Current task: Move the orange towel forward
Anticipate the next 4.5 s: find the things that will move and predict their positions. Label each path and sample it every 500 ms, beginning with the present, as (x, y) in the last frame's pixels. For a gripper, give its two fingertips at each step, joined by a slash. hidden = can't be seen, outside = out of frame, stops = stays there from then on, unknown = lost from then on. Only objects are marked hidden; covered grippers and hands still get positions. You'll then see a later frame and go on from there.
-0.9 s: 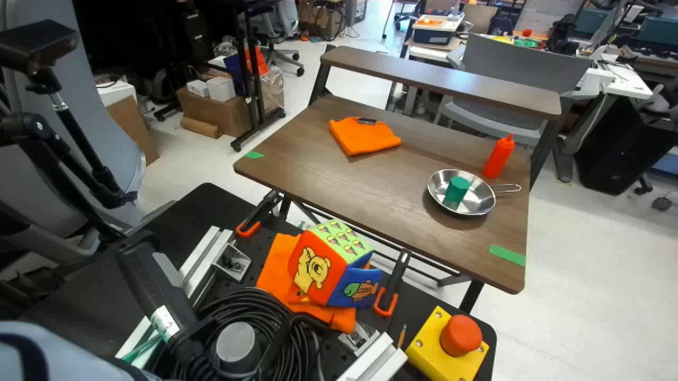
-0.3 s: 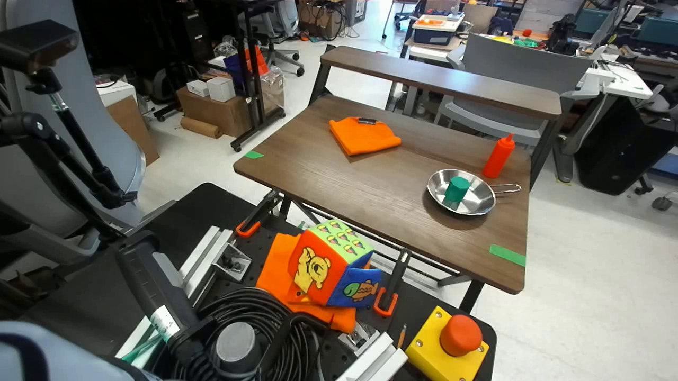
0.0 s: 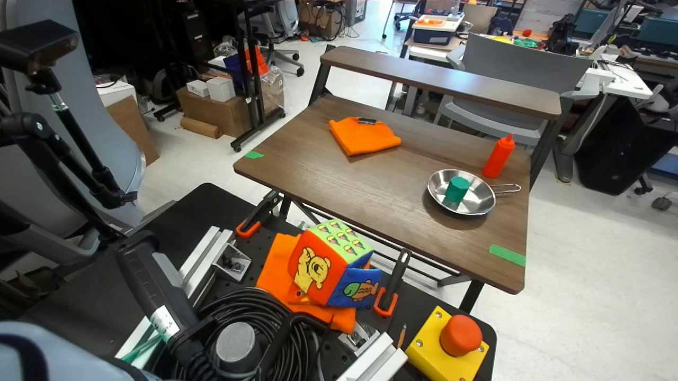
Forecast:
orange towel: (363, 135) (363, 135) (363, 135) (363, 135) (363, 135) (360, 135) (355, 134) (343, 146) (331, 159) (319, 172)
black robot gripper: outside outside (364, 35)/(395, 52) (364, 57)/(388, 75) (360, 92)/(382, 110) (354, 111)/(374, 129) (346, 124)/(366, 141) (335, 134)/(359, 143) (324, 144)/(354, 143) (312, 154)/(348, 143)

